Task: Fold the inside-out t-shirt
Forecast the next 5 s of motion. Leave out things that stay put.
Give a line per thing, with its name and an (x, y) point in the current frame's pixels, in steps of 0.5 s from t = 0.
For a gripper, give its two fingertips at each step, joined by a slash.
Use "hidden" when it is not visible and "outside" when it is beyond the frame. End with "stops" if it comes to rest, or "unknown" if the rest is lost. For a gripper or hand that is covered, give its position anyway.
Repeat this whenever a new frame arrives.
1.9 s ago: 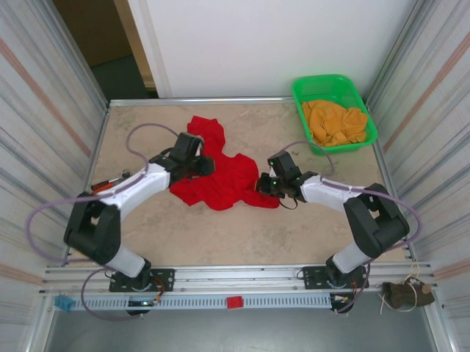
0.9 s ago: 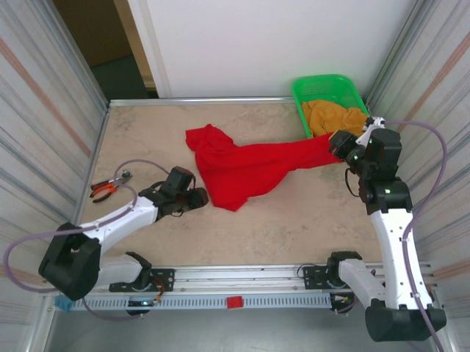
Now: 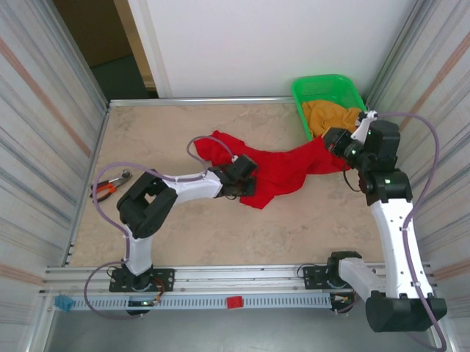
red t-shirt: (269, 166) (275, 145) (275, 169) (275, 188) (274, 188) (271, 181) (259, 141) (253, 123) (250, 110) (244, 107) (233, 133)
robot's left gripper: (249, 188)/(249, 188) (207, 124)/(207, 124) (186, 148)/(196, 147) (214, 201)/(226, 205) (220, 208)/(233, 211) (222, 205)/(222, 205) (157, 78)/(157, 78) (141, 78)/(141, 78) (118, 39)/(118, 39) (131, 43)/(131, 43) (157, 163)/(157, 163)
robot's right gripper: (326, 132)/(326, 132) (357, 84)/(357, 84) (328, 105)/(328, 105) (316, 123)/(316, 123) (317, 123)/(317, 123) (319, 120)/(319, 120) (363, 66)/(363, 66) (382, 59)/(382, 59) (379, 22)/(379, 22) outside (313, 156)/(313, 156)

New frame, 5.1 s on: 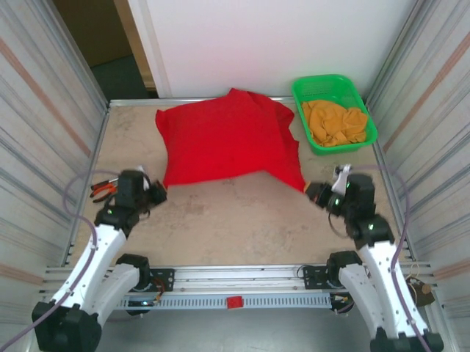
red t-shirt: (231, 138) (237, 175) (235, 179) (235, 178) (239, 160) (244, 139) (243, 150) (237, 182) (232, 167) (231, 150) (231, 150)
robot's left gripper: (163, 189)/(163, 189) (163, 212)/(163, 212) (161, 214)/(161, 214) (160, 212)/(160, 212) (157, 192)/(157, 192) (143, 128)/(143, 128) (85, 97)/(86, 97) (139, 87)/(139, 87) (161, 112)/(161, 112) (158, 104)/(171, 100) (143, 112)/(159, 106)
robot's right gripper: (306, 186)/(306, 186) (309, 226)/(309, 226) (310, 223)/(310, 223) (309, 214)/(309, 214) (309, 194)/(309, 194) (326, 114)/(326, 114) (451, 84)/(451, 84) (329, 37)/(329, 37) (277, 80)/(277, 80) (262, 82)/(273, 87) (259, 100)/(271, 105)

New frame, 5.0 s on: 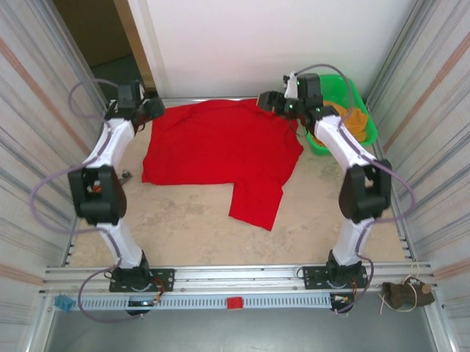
red t-shirt: (231, 150) (231, 150) (231, 150) (231, 150) (231, 150) (232, 152) (240, 161) stops
robot's left gripper: (143, 113)/(159, 107) (139, 181)/(153, 171) (137, 179)/(149, 169) (138, 178)/(150, 169) (142, 177)/(150, 171) (144, 173)/(145, 173) (146, 200)/(154, 193) (157, 205)/(165, 198) (156, 212)/(159, 210) (153, 189)/(153, 189) (156, 205)/(163, 203)
robot's right gripper: (259, 101)/(271, 106) (269, 195)/(282, 199) (268, 211)/(280, 214) (264, 220)/(276, 222) (267, 224)/(273, 225) (277, 220)/(277, 220) (299, 233)/(299, 233) (299, 235)/(299, 235) (299, 234)/(299, 234) (299, 233)/(299, 233) (299, 225)/(299, 225)

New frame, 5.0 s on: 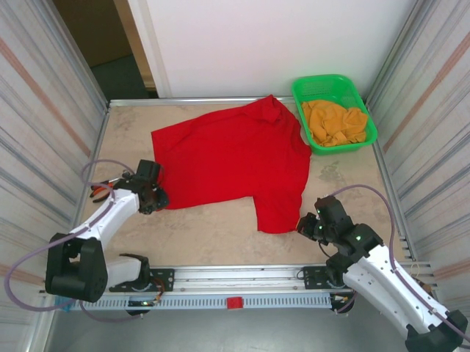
red t-shirt: (240, 162) (240, 162) (240, 162) (240, 162) (240, 162) (240, 162) (240, 162) (240, 162) (240, 164) (240, 168) (238, 173)
robot's left gripper: (156, 204)/(163, 202) (155, 208)/(162, 205) (154, 202)/(154, 202) (148, 188)/(148, 188) (143, 191)/(150, 195) (144, 187)/(159, 187) (154, 218)/(163, 210) (151, 213)/(158, 206) (155, 207)/(155, 207) (146, 194)/(146, 194) (147, 204)/(147, 204)
robot's right gripper: (299, 225)/(299, 225) (299, 225)/(299, 225) (299, 224)/(299, 224) (301, 224)/(301, 224) (302, 220)/(302, 220) (304, 220)/(304, 220) (304, 221)/(304, 221) (304, 220)/(304, 220) (305, 217)/(305, 217) (313, 204)/(313, 204) (315, 204)/(315, 204)

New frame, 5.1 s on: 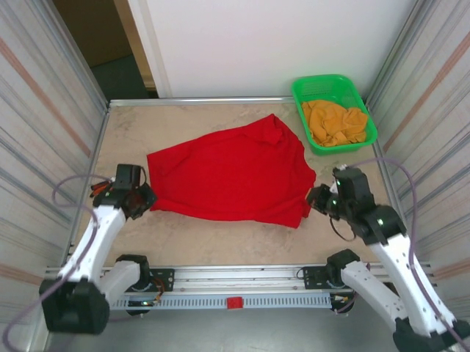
robot's left gripper: (149, 201)/(149, 201) (151, 185)/(151, 185) (149, 182)/(149, 182) (147, 174)/(157, 168) (149, 200)/(160, 190) (150, 208)/(161, 198) (154, 199)/(154, 199) (151, 206)/(151, 206) (143, 201)/(152, 193) (161, 197)/(171, 191) (161, 195)/(171, 188)
robot's right gripper: (309, 195)/(309, 195) (303, 163)/(303, 163) (301, 144)/(301, 144) (286, 135)/(295, 140) (298, 166)/(309, 172) (299, 186)/(310, 193) (303, 192)/(303, 192) (314, 210)/(314, 210) (306, 192)/(314, 198) (286, 196)/(294, 200) (289, 201)/(296, 205)

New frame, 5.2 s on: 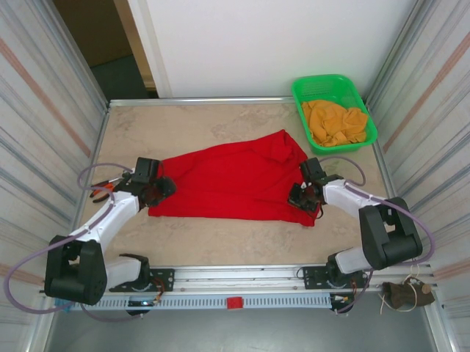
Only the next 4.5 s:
red t-shirt: (239, 182) (239, 182) (239, 182) (239, 182) (239, 182) (239, 180) (242, 178) (244, 177) (247, 176) (250, 180)
robot's left gripper: (162, 194)/(172, 188) (161, 193)/(171, 186) (151, 189)/(163, 180) (149, 169)/(158, 163) (154, 170)/(161, 165) (159, 164)/(159, 164) (153, 149)/(157, 145) (164, 167)/(170, 161) (167, 175)/(172, 173) (161, 182)/(161, 182)
robot's right gripper: (291, 202)/(292, 203) (287, 182)/(287, 182) (271, 168)/(281, 173) (275, 177)/(285, 181) (276, 184)/(286, 189) (278, 186)/(288, 191) (280, 185)/(290, 190) (281, 185)/(291, 190) (282, 185)/(292, 191) (289, 190)/(299, 195)

